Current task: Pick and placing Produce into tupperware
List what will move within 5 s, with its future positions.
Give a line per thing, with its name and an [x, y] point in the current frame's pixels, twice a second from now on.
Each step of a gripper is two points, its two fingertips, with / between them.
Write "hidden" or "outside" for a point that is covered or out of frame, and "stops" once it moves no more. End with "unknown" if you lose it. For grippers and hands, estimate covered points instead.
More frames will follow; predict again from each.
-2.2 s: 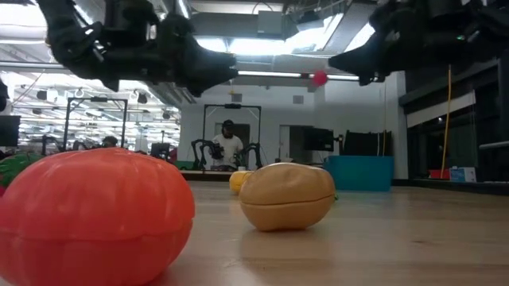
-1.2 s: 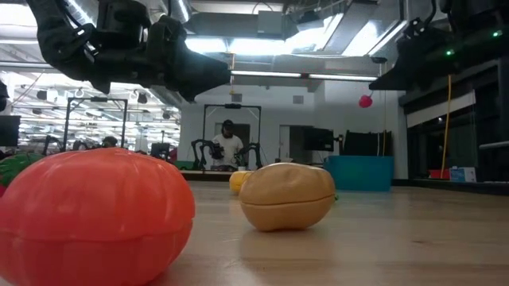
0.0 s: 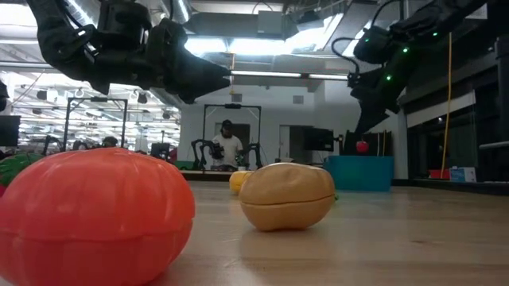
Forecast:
robot's left gripper: [230, 83]/[227, 74] [230, 87]/[227, 78] [230, 87]/[227, 78] [230, 89]/[228, 81] [228, 78]/[227, 70] [214, 73]/[210, 62] [213, 77]/[209, 66] stops
robot's right gripper: [357, 136]/[357, 136] [358, 152]/[358, 152] [361, 158]/[362, 158] [351, 133]/[352, 133] [351, 90]/[351, 90] [355, 68]/[354, 69] [357, 75]/[356, 76] [356, 66]/[355, 67] [358, 59]/[353, 66] [360, 56]/[352, 69] [360, 52]/[351, 65]

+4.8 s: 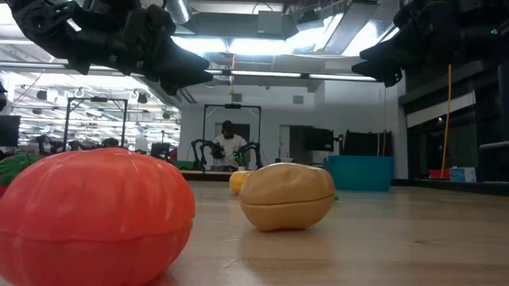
robot's left gripper: [213, 77]/[209, 66] [212, 85]/[210, 76] [204, 100]/[199, 94] [183, 95]/[178, 88] [182, 72]/[173, 61] [181, 77]/[172, 65] [180, 84]/[169, 71] [164, 101]/[158, 86] [155, 149]/[146, 149] [154, 170]/[145, 176] [156, 173]/[150, 179]
robot's right gripper: [360, 55]/[351, 68] [360, 54]/[351, 67] [369, 65]/[354, 78] [364, 72]/[350, 85] [365, 75]/[351, 88] [365, 75]/[351, 89] [369, 72]/[353, 86] stops

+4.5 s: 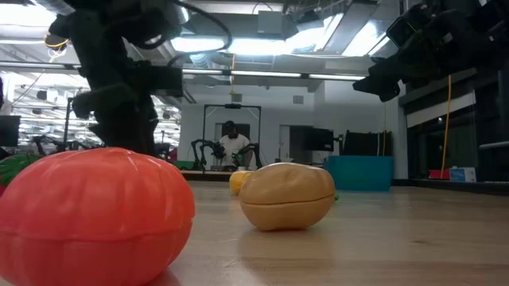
yellow toy lemon half: hidden hidden hidden hidden hidden hidden [203, 142] [248, 69] [258, 48] [275, 60] [289, 71]
robot's left gripper: [154, 170]/[145, 176] [156, 173]/[150, 179] [152, 185]/[144, 195] [154, 185]/[147, 195] [155, 188]/[152, 193] [159, 187]/[157, 191] [200, 153]/[201, 153] [256, 79]/[259, 73] [267, 62]/[266, 52] [286, 75]/[282, 59] [298, 87]/[294, 71]
robot's right gripper: [370, 72]/[353, 86] [370, 73]/[354, 88] [370, 73]/[354, 88] [370, 74]/[355, 89] [370, 74]/[355, 89] [372, 79]/[356, 93] [373, 79]/[357, 94] [371, 75]/[355, 89] [368, 68]/[350, 76] [361, 74]/[342, 77] [334, 74]/[321, 76]

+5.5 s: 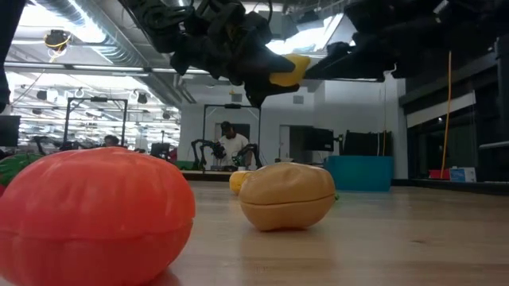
yellow toy lemon half: [289, 71] [286, 74] [285, 73] [285, 73] [284, 74] [283, 75] [282, 76] [281, 77] stops
robot's left gripper: [297, 86]/[292, 69] [294, 90]/[288, 74] [293, 89]/[287, 73] [293, 90]/[286, 73] [291, 92]/[285, 75] [291, 92]/[284, 76] [290, 91]/[282, 74] [288, 94]/[280, 77] stops
robot's right gripper: [321, 76]/[306, 76] [312, 66]/[298, 68] [312, 66]/[298, 69] [311, 65]/[299, 69] [313, 63]/[299, 68] [323, 63]/[304, 68] [312, 54]/[296, 58] [310, 51]/[296, 57] [312, 59]/[297, 65] stops

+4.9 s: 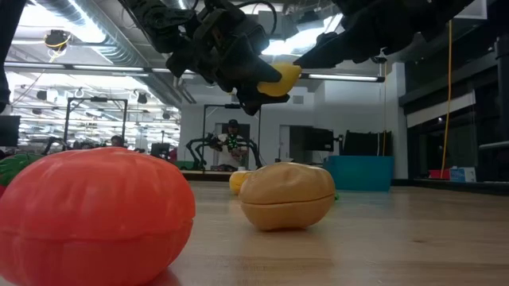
yellow toy lemon half: [279, 79] [279, 79] [279, 79] [278, 79] [278, 78] [277, 78] [279, 79] [285, 78] [307, 61] [329, 58] [352, 62]
robot's left gripper: [286, 96]/[279, 79] [286, 97]/[278, 80] [286, 97]/[278, 80] [285, 97]/[278, 79] [285, 96]/[278, 79] [285, 95]/[277, 76] [287, 97]/[279, 77] [280, 103]/[271, 82] [263, 84]/[254, 67] [226, 67]/[216, 53] [217, 70]/[208, 59]
robot's right gripper: [313, 57]/[294, 66] [314, 58]/[296, 68] [302, 95]/[280, 76] [289, 92]/[269, 70] [275, 100]/[255, 76] [264, 92]/[254, 78] [264, 94]/[256, 81] [270, 88]/[263, 78] [289, 72]/[284, 67] [319, 56]/[317, 58] [336, 60]/[336, 66]

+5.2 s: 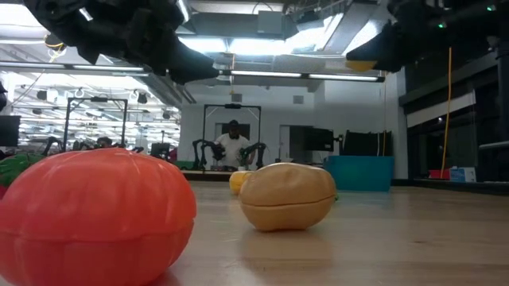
yellow toy lemon half: [362, 60] [377, 70] [384, 89] [379, 110] [373, 130] [366, 150] hidden hidden hidden hidden hidden
robot's left gripper: [219, 73]/[213, 64] [211, 77]/[207, 69] [209, 82]/[205, 76] [209, 82]/[205, 76] [209, 82]/[205, 76] [209, 82]/[205, 76] [209, 82]/[205, 76] [208, 87]/[204, 81] [207, 84]/[205, 77] [200, 77]/[196, 68] [199, 80]/[194, 71]
robot's right gripper: [347, 57]/[347, 63] [364, 69]/[367, 75] [369, 90]/[379, 92] [357, 113]/[364, 113] [350, 131]/[354, 130] [356, 156]/[359, 154] [359, 165]/[362, 162] [358, 164]/[363, 160] [352, 116]/[357, 118] [365, 72]/[357, 85] [365, 87]/[356, 101]

